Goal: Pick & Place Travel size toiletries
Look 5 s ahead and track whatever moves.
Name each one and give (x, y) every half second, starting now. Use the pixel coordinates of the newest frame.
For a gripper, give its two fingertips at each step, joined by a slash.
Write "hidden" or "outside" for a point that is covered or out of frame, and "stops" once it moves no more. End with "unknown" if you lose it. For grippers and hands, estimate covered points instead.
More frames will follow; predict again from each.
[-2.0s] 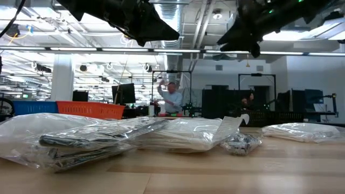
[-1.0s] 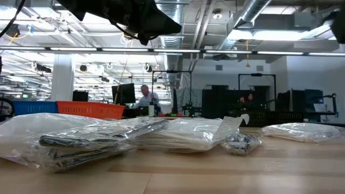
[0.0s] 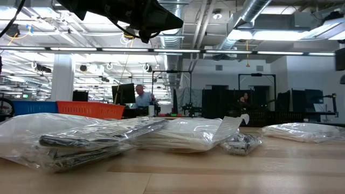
clear Vanity Pack pouch: (303, 133) (302, 132) (293, 131) (282, 130) (281, 130) (279, 130) (279, 130) (279, 130) (277, 130) (263, 127) (250, 121)
robot's right gripper: outside outside (338, 136)/(325, 131) (298, 124)/(286, 119) (321, 88)/(320, 87) (279, 37)/(278, 37) (274, 49)/(272, 50) (343, 135)/(301, 114) (305, 147)/(276, 118) (291, 135)/(275, 113) (276, 125)/(276, 124)

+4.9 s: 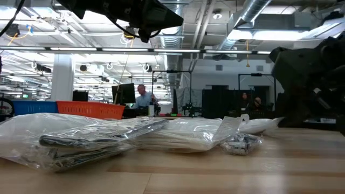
clear Vanity Pack pouch: (252, 126) (241, 105) (236, 50) (227, 36) (222, 32) (220, 31) (220, 31) (220, 33) (219, 36) (219, 38) (218, 40)
robot's left gripper: (183, 22)/(183, 22) (183, 19)/(183, 19) (183, 22)/(182, 15) (200, 42)/(201, 33) (204, 46)/(206, 36) (205, 41)/(205, 32) (206, 38)/(206, 34) (206, 33)/(206, 33) (203, 39)/(203, 38) (203, 39)/(203, 39) (202, 42)/(202, 42)
robot's right gripper: (277, 126)/(275, 123) (262, 92)/(262, 92) (256, 27)/(256, 27) (244, 21)/(244, 21) (243, 19)/(243, 19) (238, 17)/(238, 17) (238, 17)/(238, 17) (240, 16)/(240, 17) (240, 9)/(242, 16) (219, 0)/(220, 14) (234, 6)/(225, 20)

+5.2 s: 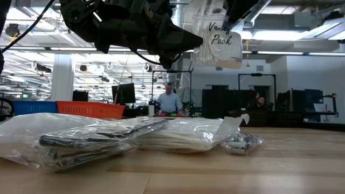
clear Vanity Pack pouch: (218, 41) (218, 41) (218, 42) (217, 43) (216, 45) (217, 45) (225, 41) (235, 64) (239, 91) (247, 101) (243, 101)
robot's left gripper: (202, 42)/(202, 42) (202, 43)/(202, 43) (202, 43)/(202, 43) (202, 44)/(202, 44) (202, 44)/(202, 44) (202, 46)/(202, 46) (199, 62)/(201, 58) (200, 59)/(201, 54) stops
robot's right gripper: (230, 25)/(223, 35) (220, 13)/(215, 24) (220, 14)/(217, 20) (222, 27)/(218, 33) (217, 31)/(215, 34) (218, 34)/(218, 34) (231, 24)/(231, 24) (237, 57)/(237, 57) (240, 82)/(240, 82) (247, 95)/(247, 95) (240, 93)/(240, 93)

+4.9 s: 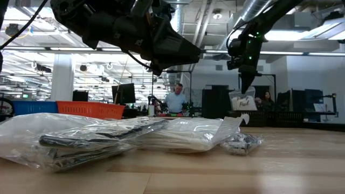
clear Vanity Pack pouch: (243, 101) (241, 101) (239, 103) (239, 107) (243, 109) (243, 110) (242, 114) stops
robot's right gripper: (242, 93)/(242, 93) (240, 93)/(240, 93) (240, 93)/(240, 93) (239, 100)/(239, 100) (240, 100)/(240, 100) (239, 99)/(239, 99) (233, 90)/(233, 90) (211, 69)/(211, 71) (196, 58)/(196, 60) (214, 19)/(210, 25) outside

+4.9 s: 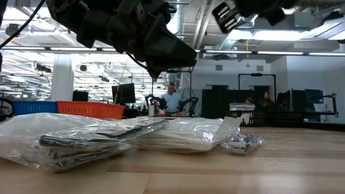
robot's left gripper: (196, 63)/(195, 56) (192, 46)/(190, 33) outside (175, 42)/(171, 28) (134, 66)/(131, 59) (134, 86)/(133, 85) (135, 101)/(131, 102) (134, 112)/(128, 115) (139, 120)/(134, 124) (139, 124)/(134, 127) (138, 124)/(136, 126)
robot's right gripper: outside outside outside (193, 9)/(188, 15) (193, 17)/(188, 23) (194, 21)/(189, 27) stops

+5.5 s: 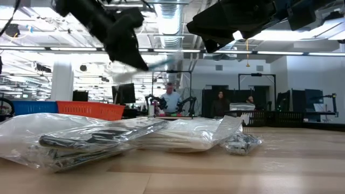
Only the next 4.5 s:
plastic-wrapped toothbrush: (147, 68) (121, 83) (100, 96) (100, 102) (102, 109) stops
robot's left gripper: (148, 70)/(148, 70) (117, 83)/(117, 83) (100, 98)/(100, 98) (96, 103)/(99, 104) (96, 101)/(105, 101) (117, 81)/(124, 79) (123, 68)/(126, 62) (114, 56)/(112, 47) (131, 54)/(130, 45) (141, 43)/(139, 32)

